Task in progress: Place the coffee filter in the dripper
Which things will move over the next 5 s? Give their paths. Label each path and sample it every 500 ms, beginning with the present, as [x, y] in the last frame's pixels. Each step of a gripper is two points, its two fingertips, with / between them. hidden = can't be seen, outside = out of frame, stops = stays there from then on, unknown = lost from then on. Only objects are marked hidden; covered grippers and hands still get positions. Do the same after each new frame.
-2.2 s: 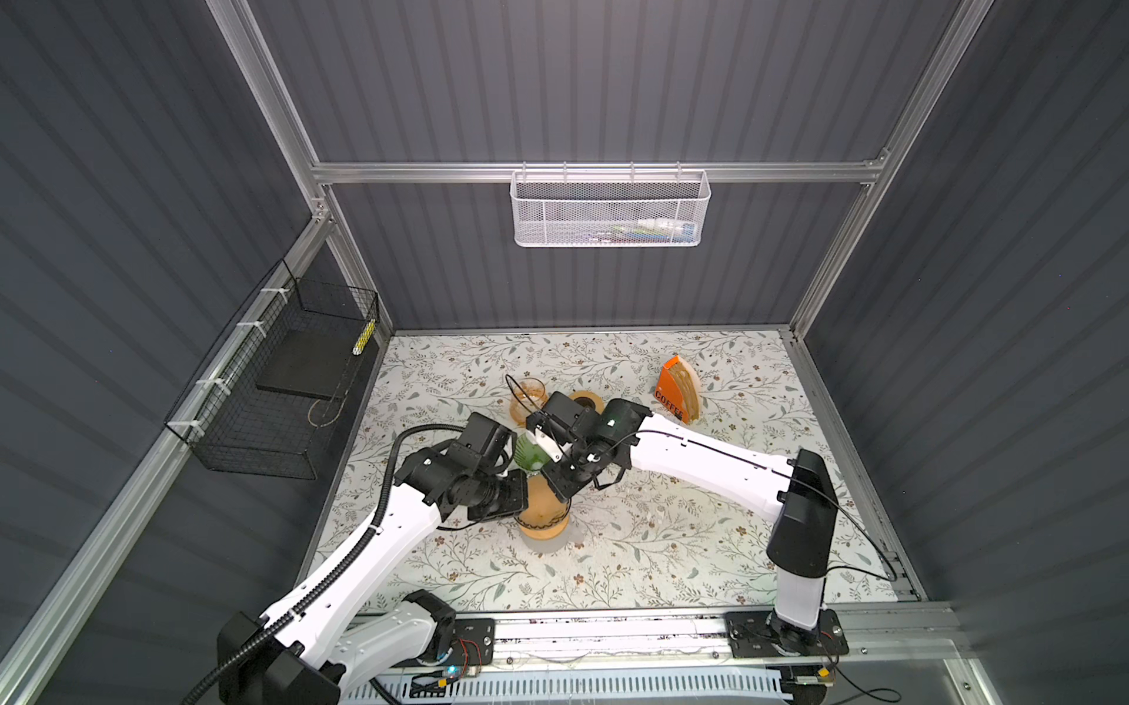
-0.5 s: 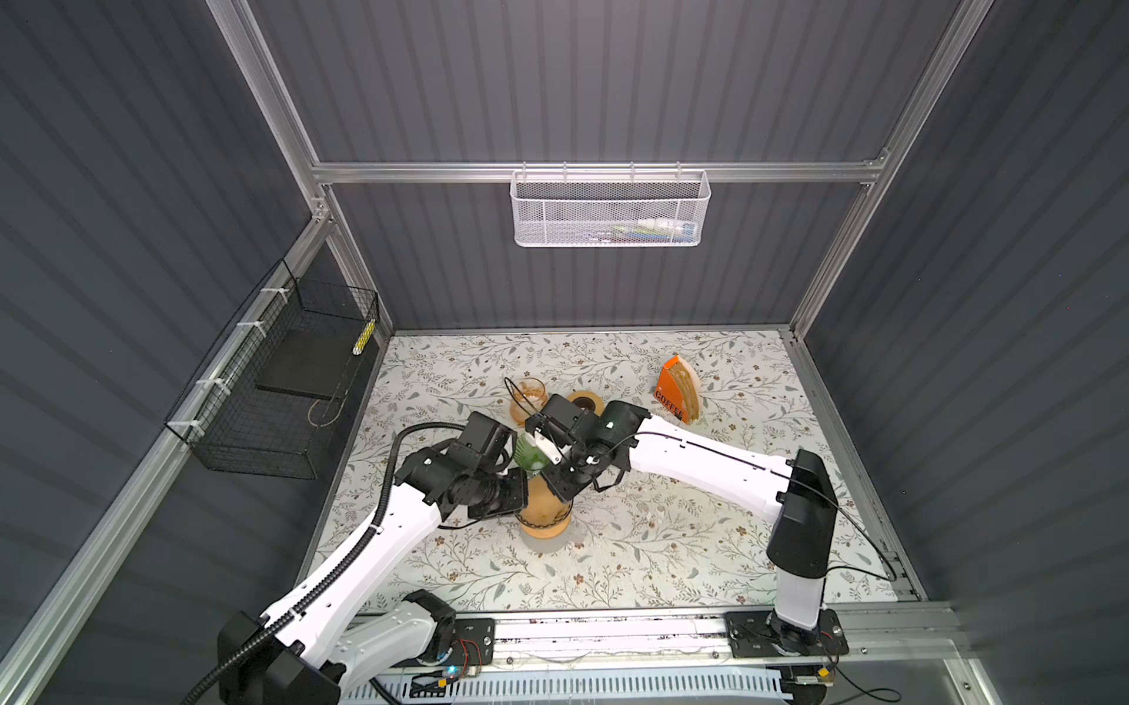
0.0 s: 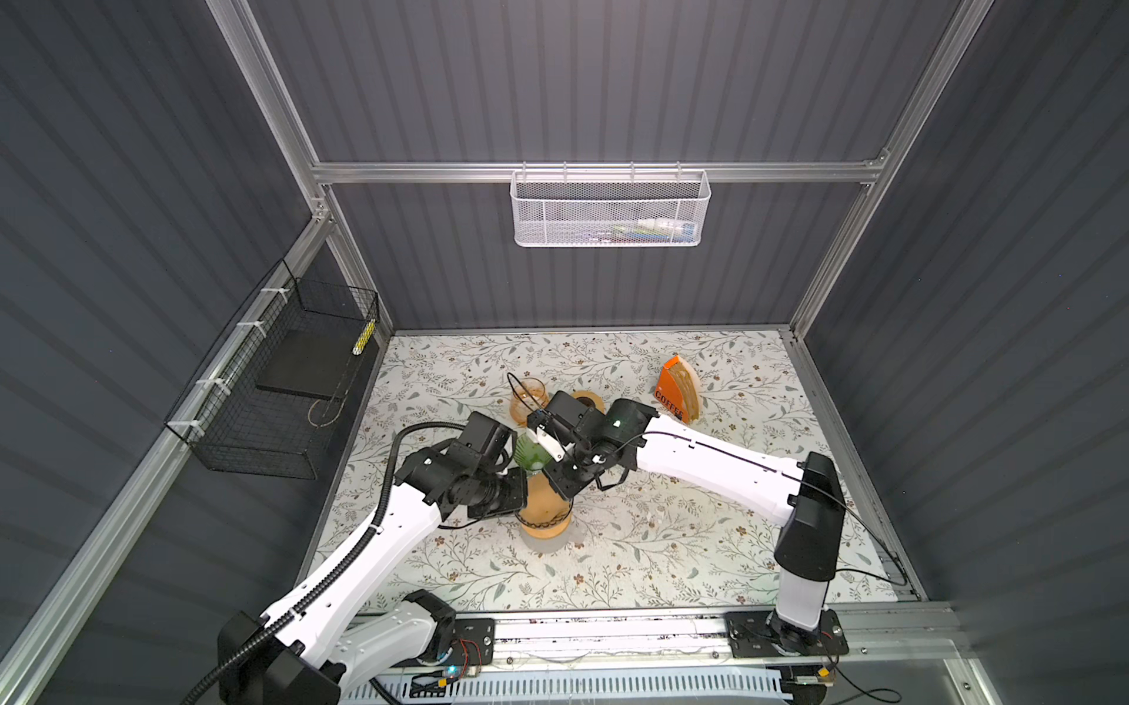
robot's right gripper: [553, 487]/[558, 483] [556, 482]/[558, 480] [561, 485]/[561, 485] [566, 490]/[567, 489] [565, 490]/[565, 489] [563, 491]/[564, 490] [562, 491]/[563, 490] [561, 515]/[562, 514] stops

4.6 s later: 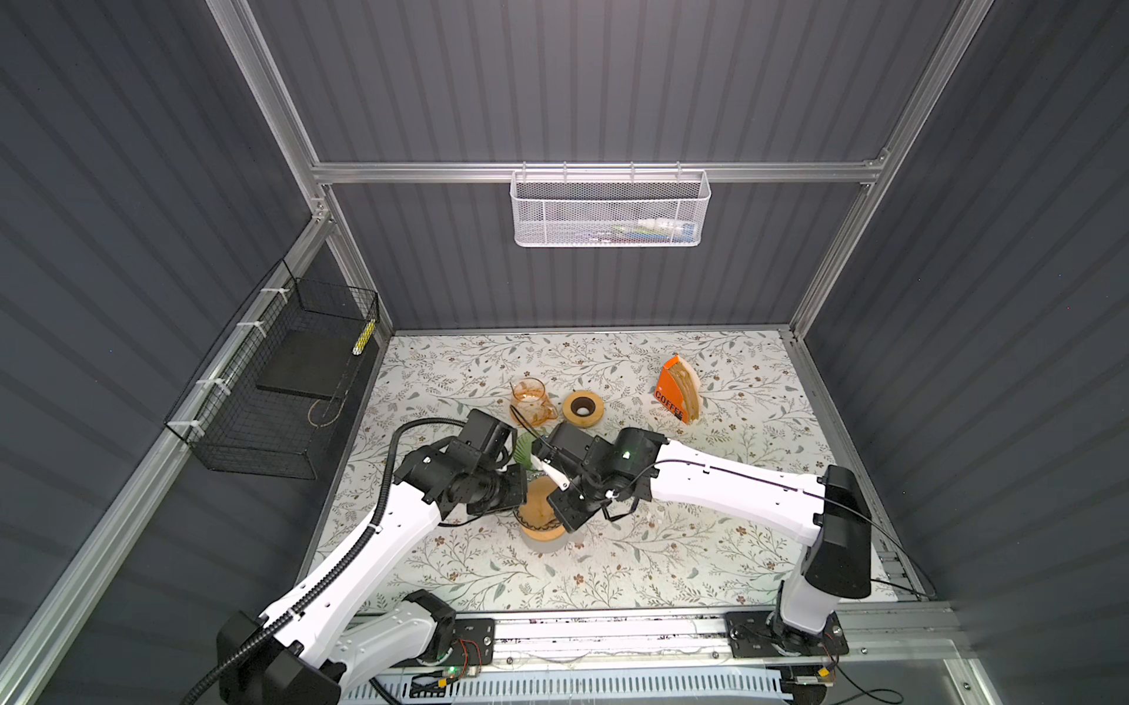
robot's left gripper: [523, 493]/[525, 493] [523, 493]/[525, 493] [524, 487]/[526, 487] [519, 478]/[521, 478] [517, 424]/[520, 424] [514, 393]/[517, 392] [491, 381]/[497, 377] [481, 387]/[488, 382] stops
robot's right gripper: [560, 514]/[561, 513] [560, 513]/[563, 511] [561, 511]/[565, 507] [559, 505]/[564, 501] [578, 435]/[584, 433] [582, 399]/[588, 397] [568, 391]/[578, 388] [552, 407]/[563, 402] [539, 410]/[549, 404] stops

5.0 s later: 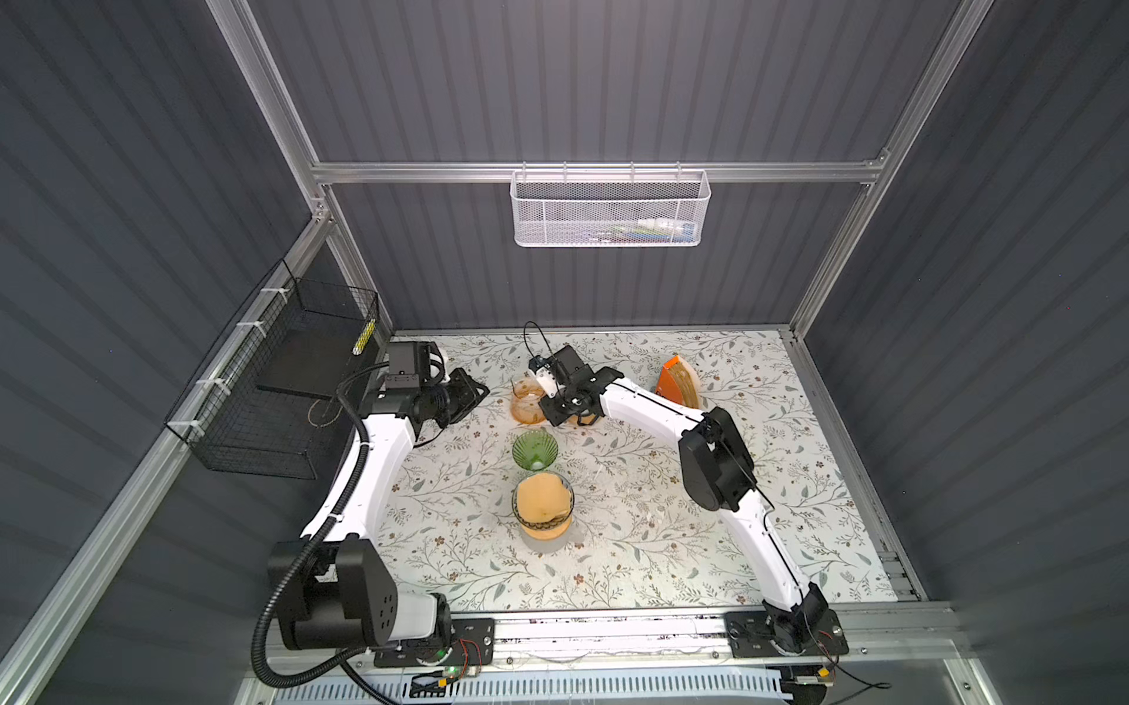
orange glass pitcher: [531, 404] [531, 400] [538, 388] [573, 386] [609, 453] [624, 496] [624, 507] stops
robot's left gripper: [479, 393]/[485, 387] [480, 394]/[486, 388] [472, 391]/[480, 385] [482, 390]/[490, 385] [508, 403]/[516, 400] [509, 414]/[516, 412] stops
robot's right gripper: [542, 412]/[547, 408] [541, 413]/[544, 410] [551, 399]/[554, 396] [591, 402]/[595, 399] [631, 468]/[636, 465] [643, 517]/[647, 515] [642, 525]/[647, 523] [634, 532]/[638, 529] [633, 536]/[637, 533] [636, 543]/[645, 537] [645, 547]/[657, 540]

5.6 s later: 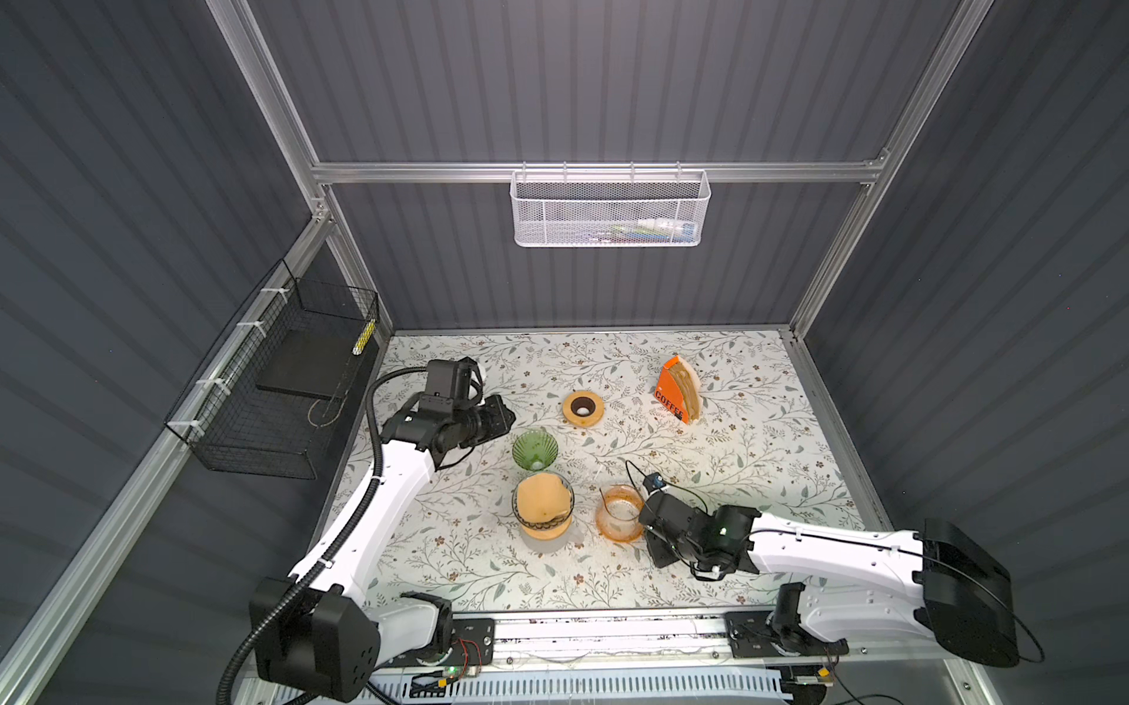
robot's left gripper: [507, 417]/[514, 414] [507, 418]/[515, 415] [515, 408]/[523, 406] [520, 399]/[527, 396] [518, 394]/[526, 392] [516, 398]/[524, 395] [516, 405]/[524, 402] [516, 405]/[524, 402] [515, 404]/[523, 402] stops
robot's right gripper: [648, 538]/[661, 532] [653, 525]/[666, 522] [658, 501]/[674, 498] [635, 414]/[652, 412] [594, 411]/[609, 411] [588, 413]/[604, 413] [584, 407]/[600, 408] [590, 412]/[607, 413] [586, 410]/[603, 411] [587, 411]/[598, 412] [593, 403]/[604, 404]

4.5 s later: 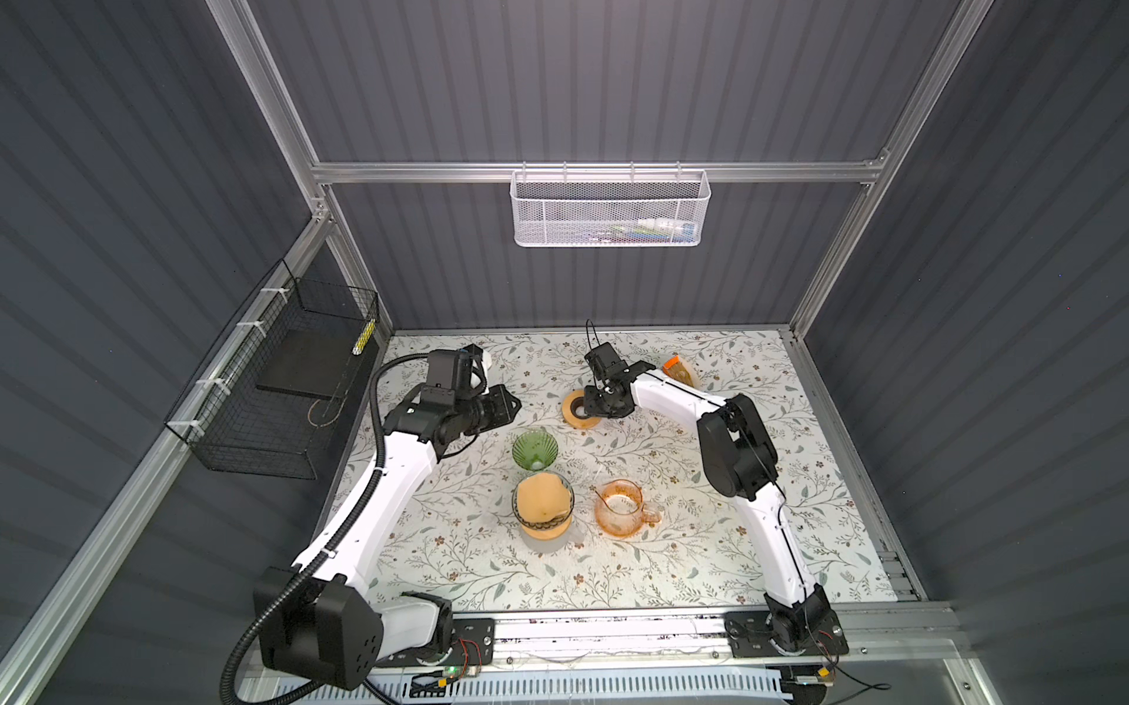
wooden ring holder: [582, 409] [586, 402] [610, 416] [632, 469] [624, 487] stops
robot's left gripper: [511, 404]/[520, 402] [508, 409]/[517, 407] [501, 415]/[510, 413] [502, 414]/[511, 411] [502, 421]/[511, 418] stops
robot's right gripper: [587, 411]/[598, 412] [593, 403]/[603, 404] [618, 417]/[630, 417] [640, 469]/[652, 468] [632, 487]/[644, 485] [631, 491]/[643, 489] [631, 494]/[643, 492] [630, 495]/[643, 492] [629, 494]/[644, 491] [628, 493]/[645, 489] [633, 480]/[652, 476]

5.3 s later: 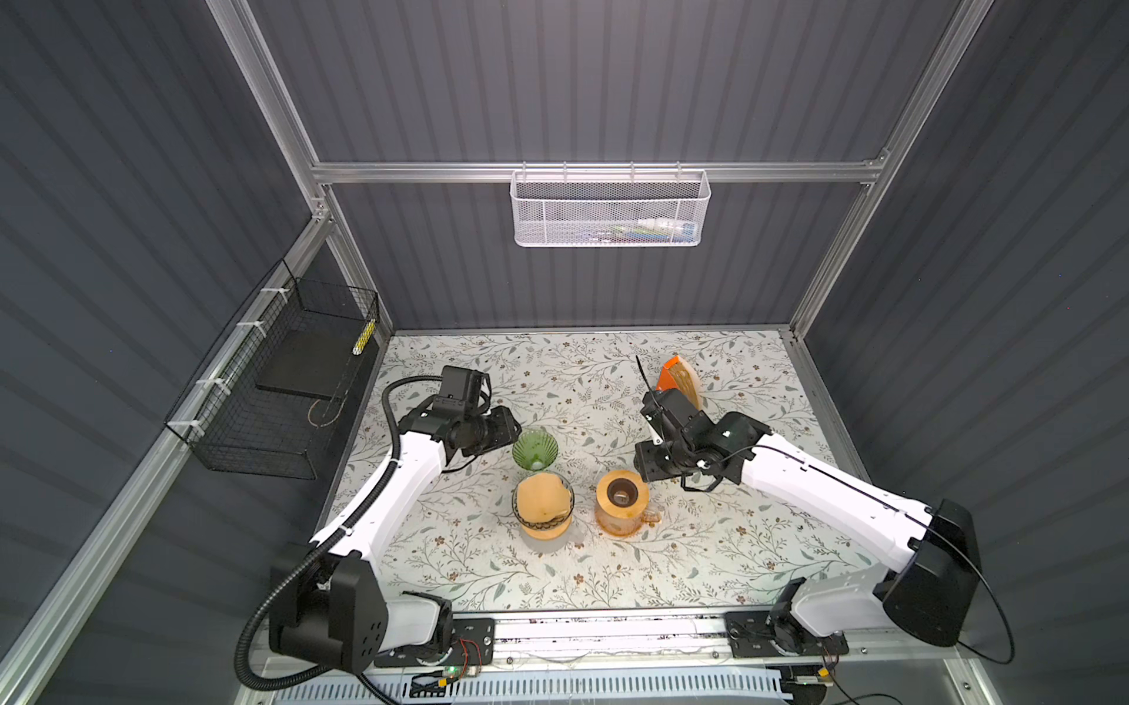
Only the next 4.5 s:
green glass dripper: [534, 451] [534, 451] [534, 449] [533, 446] [533, 445] [532, 432] [539, 411] [576, 412] [616, 449] [623, 464]
robot's left gripper: [501, 433]/[520, 426] [504, 443]/[522, 437] [510, 449]/[521, 445] [520, 450]/[521, 449] [520, 450]/[521, 449] [518, 435]/[519, 435] [517, 410]/[519, 409] [563, 404]/[564, 404] [605, 447]/[607, 447] [610, 464]/[612, 465]
robot's right gripper: [636, 464]/[656, 460] [636, 454]/[656, 451] [634, 454]/[653, 451] [635, 453]/[654, 450] [634, 450]/[652, 446] [634, 448]/[653, 445] [635, 443]/[653, 441] [651, 437]/[670, 436] [667, 435]/[686, 437] [664, 436]/[683, 439]

